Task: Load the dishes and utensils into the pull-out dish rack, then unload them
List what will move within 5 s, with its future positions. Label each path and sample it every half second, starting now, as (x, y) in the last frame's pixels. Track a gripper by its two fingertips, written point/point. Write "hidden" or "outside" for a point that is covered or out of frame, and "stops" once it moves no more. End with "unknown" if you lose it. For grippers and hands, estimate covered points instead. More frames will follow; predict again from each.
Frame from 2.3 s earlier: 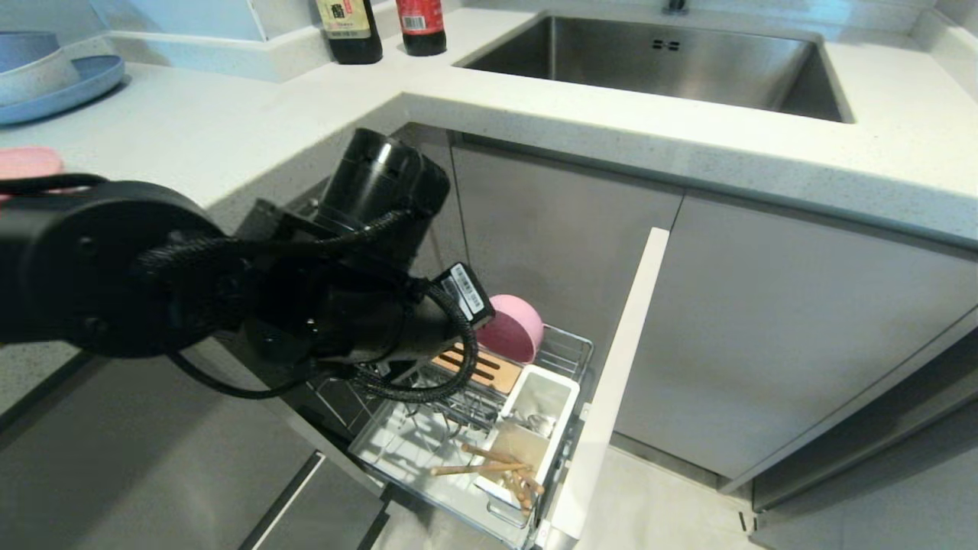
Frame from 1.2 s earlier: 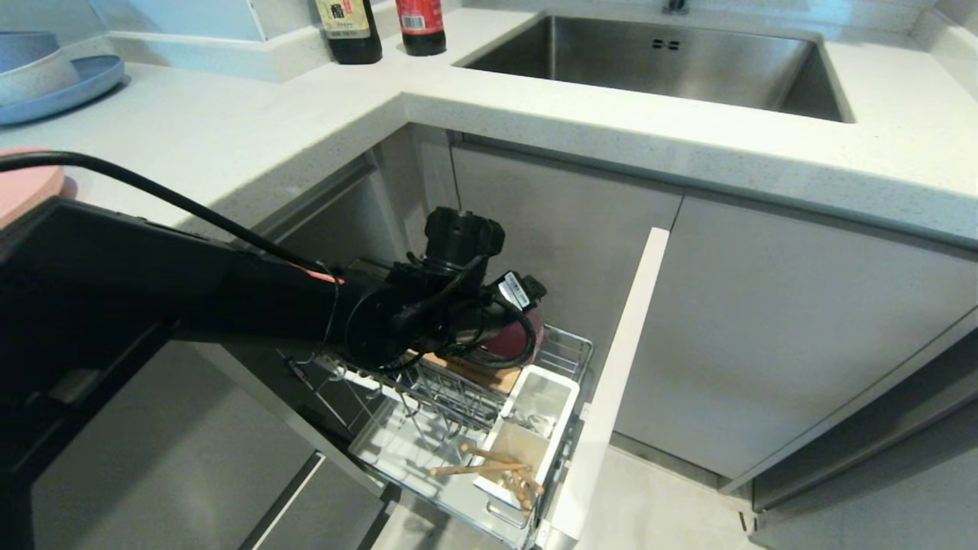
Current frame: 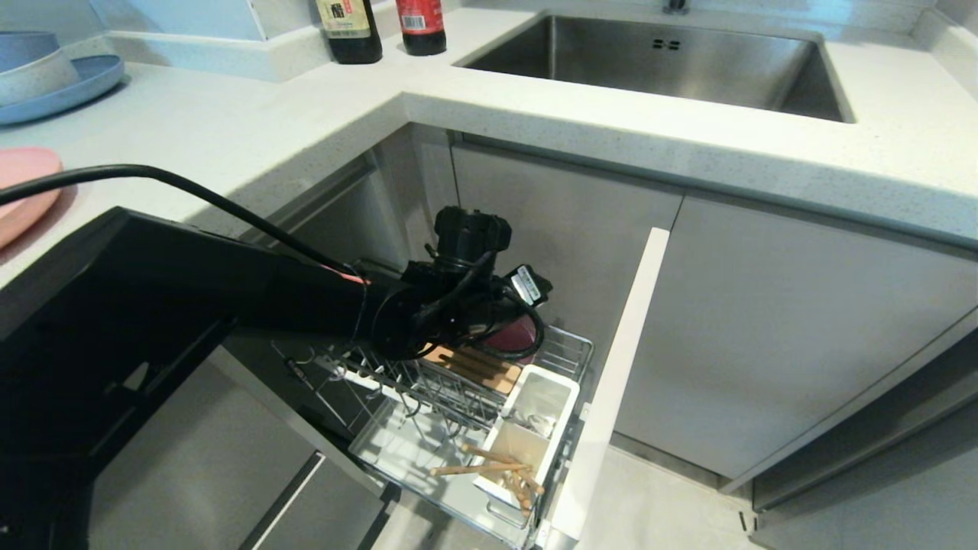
pink bowl: (504, 327) (494, 315) (484, 303) (381, 180) (263, 41) hidden hidden hidden hidden hidden hidden
robot's left gripper: (516, 314)/(555, 292) (534, 306)/(536, 304) (529, 286)/(532, 284) (503, 213)/(505, 211) outside outside outside outside outside outside outside

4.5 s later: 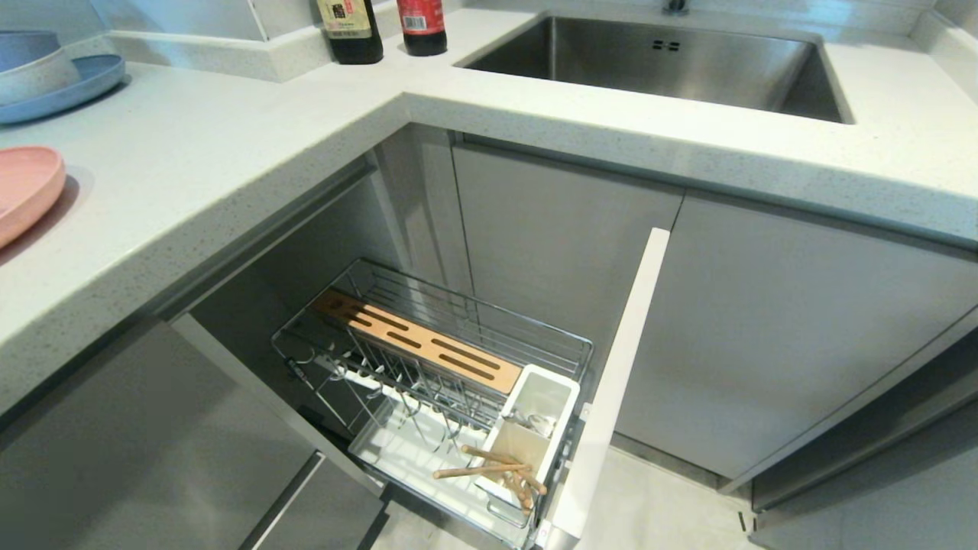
robot's left gripper: outside outside outside outside outside outside (112, 8)/(111, 4) (424, 319)/(426, 318) (446, 450)/(489, 445) (425, 483)/(509, 466) (413, 498)/(507, 476)

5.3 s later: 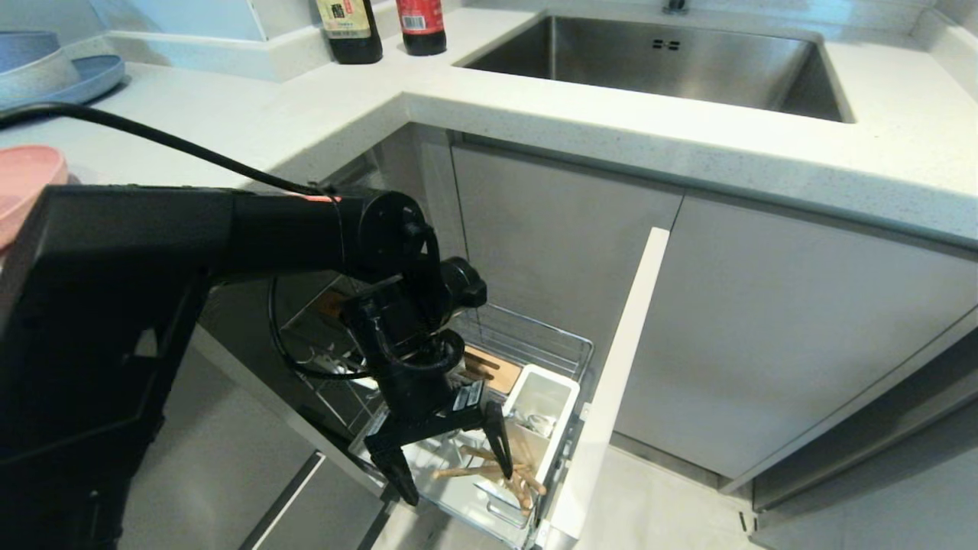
wooden chopstick: (495, 457) (495, 457) (495, 458) (494, 466) (489, 470) (469, 470) (449, 464) (374, 376) (279, 257) (191, 147) hidden
wooden chopstick: (480, 469) (480, 469) (481, 470) (490, 478) (496, 481) (486, 476) stops
robot's left gripper: (417, 505)/(510, 481) (419, 512)/(510, 489) (430, 512)/(498, 495) (488, 506)/(495, 503) (491, 508)/(498, 505) (452, 509)/(460, 507) (429, 512)/(438, 510) (406, 512)/(415, 509) (315, 487)/(325, 485) (183, 216)/(188, 211) outside

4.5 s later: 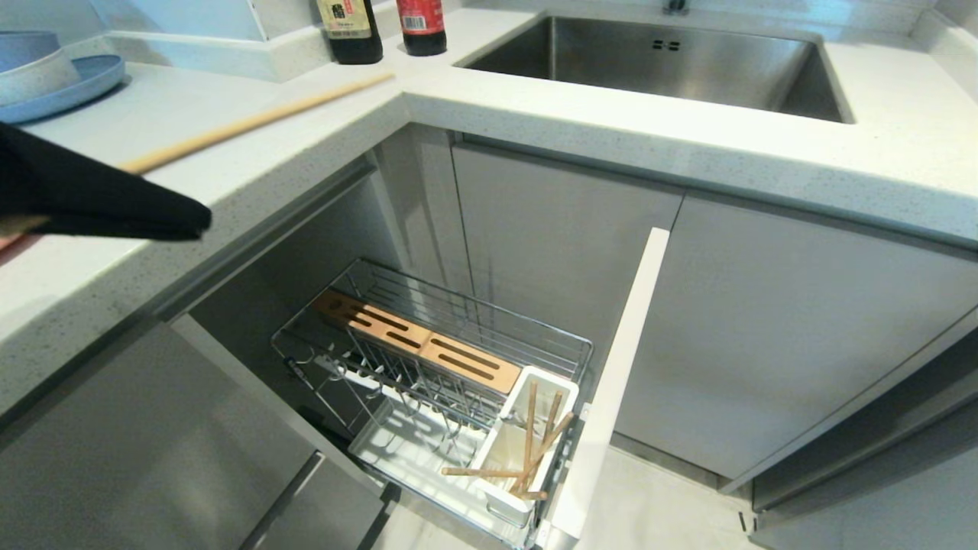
robot's left gripper: (198, 237)/(203, 233) outside outside outside outside outside outside outside outside outside outside

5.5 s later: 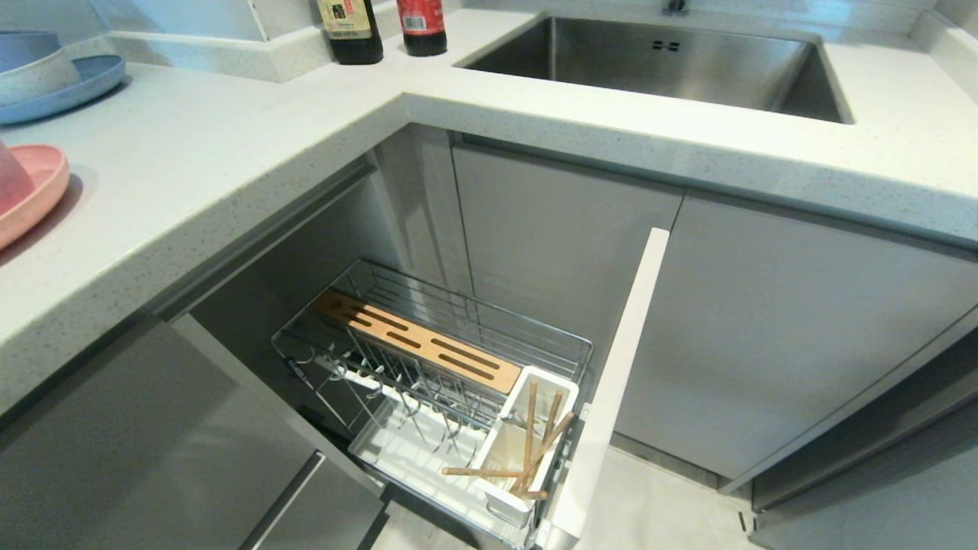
robot's left gripper: outside outside outside outside outside outside outside outside (399, 246)/(401, 245) (406, 432)/(414, 432) (390, 495)/(463, 495)

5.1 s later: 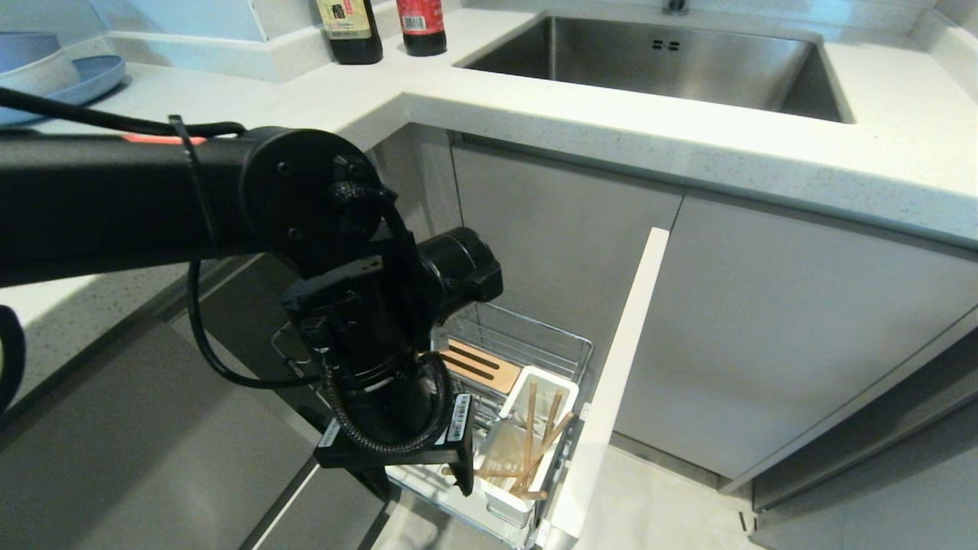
wooden chopstick: (483, 472) (483, 472) (483, 472) (483, 472) (487, 472) (482, 475) (452, 486) (417, 485) (361, 405) (313, 296) hidden
robot's left gripper: (387, 499)/(465, 499) (398, 512)/(489, 510) (413, 514)/(505, 505) (425, 509)/(503, 499) (468, 503)/(474, 502) (471, 506)/(477, 505) (434, 532)/(442, 531) outside (342, 502)/(350, 503) (260, 267)/(265, 261) outside

